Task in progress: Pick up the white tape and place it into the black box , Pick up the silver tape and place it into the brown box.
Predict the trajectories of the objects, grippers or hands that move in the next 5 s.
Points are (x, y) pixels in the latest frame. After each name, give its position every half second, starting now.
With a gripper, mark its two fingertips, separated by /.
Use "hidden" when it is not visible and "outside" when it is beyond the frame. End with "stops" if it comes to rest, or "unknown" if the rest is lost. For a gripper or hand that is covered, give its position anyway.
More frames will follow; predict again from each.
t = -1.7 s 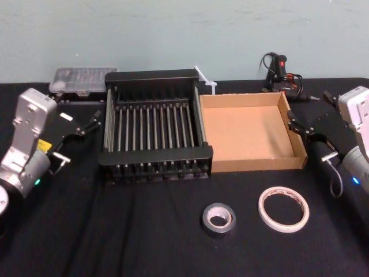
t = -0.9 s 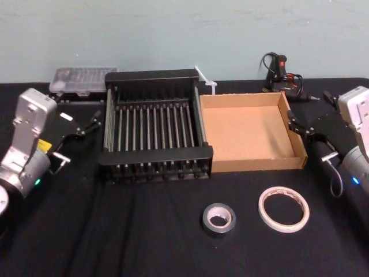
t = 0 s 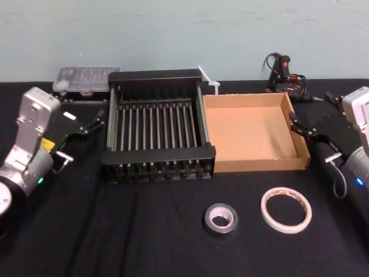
robot's right gripper: (292, 112)/(325, 95) (301, 112)/(336, 96) (312, 130)/(348, 113) (304, 165)/(336, 147) (293, 189)/(323, 171) (287, 197)/(315, 179) (286, 200)/(313, 182) (286, 201)/(313, 184) stops

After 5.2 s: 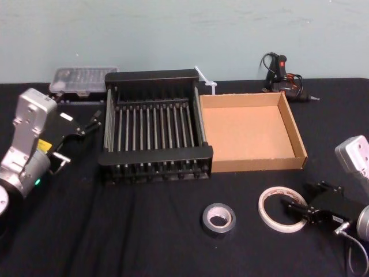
white tape roll: (284, 209) (285, 209) (285, 209) (287, 208) (284, 193) (273, 164) (251, 148) (228, 135) (205, 123) (190, 119) (183, 122)
robot's right gripper: (288, 200)/(309, 186) (295, 196)/(303, 191) (299, 194)/(301, 193) (299, 193)/(302, 192) (296, 180)/(298, 178) (285, 146)/(288, 144) (262, 123)/(264, 121) (237, 110)/(240, 107) (213, 103)/(216, 100) (193, 101)/(195, 99) (193, 101)/(195, 98)

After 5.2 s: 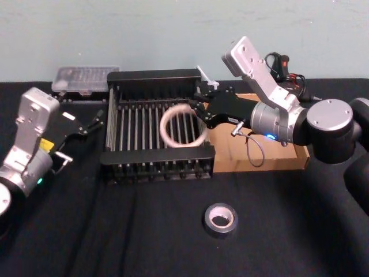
white tape roll: (183, 126) (180, 146) (178, 149) stops
robot's right gripper: (192, 101)/(195, 97) (185, 107)/(200, 91) (182, 112)/(204, 87) (187, 107)/(211, 83) (218, 117)/(242, 93) (231, 167)/(254, 141) (226, 202)/(245, 175) (222, 212)/(241, 185) (218, 217)/(236, 190) stops

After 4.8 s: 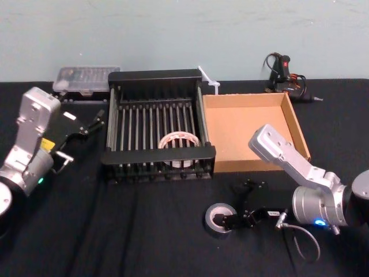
silver tape roll: (219, 220) (221, 219) (223, 218) (224, 216) (227, 207) (243, 167) (255, 140) (259, 132) (262, 127) (260, 134) (262, 140)
robot's right gripper: (216, 216)/(234, 190) (218, 213)/(232, 192) (223, 206)/(228, 198) (225, 204)/(228, 200) (228, 196)/(231, 192) (247, 152)/(251, 149) (265, 125)/(269, 123) (271, 117)/(275, 115) (271, 116)/(276, 114) (268, 118)/(276, 113) (261, 121)/(282, 110)

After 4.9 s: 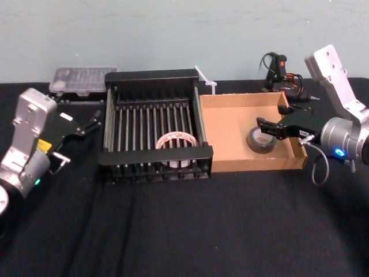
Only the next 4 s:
robot's right gripper: (262, 120)/(281, 110) (258, 123)/(286, 108) (261, 117)/(290, 103) (278, 106)/(313, 91) (286, 115)/(322, 100) stops

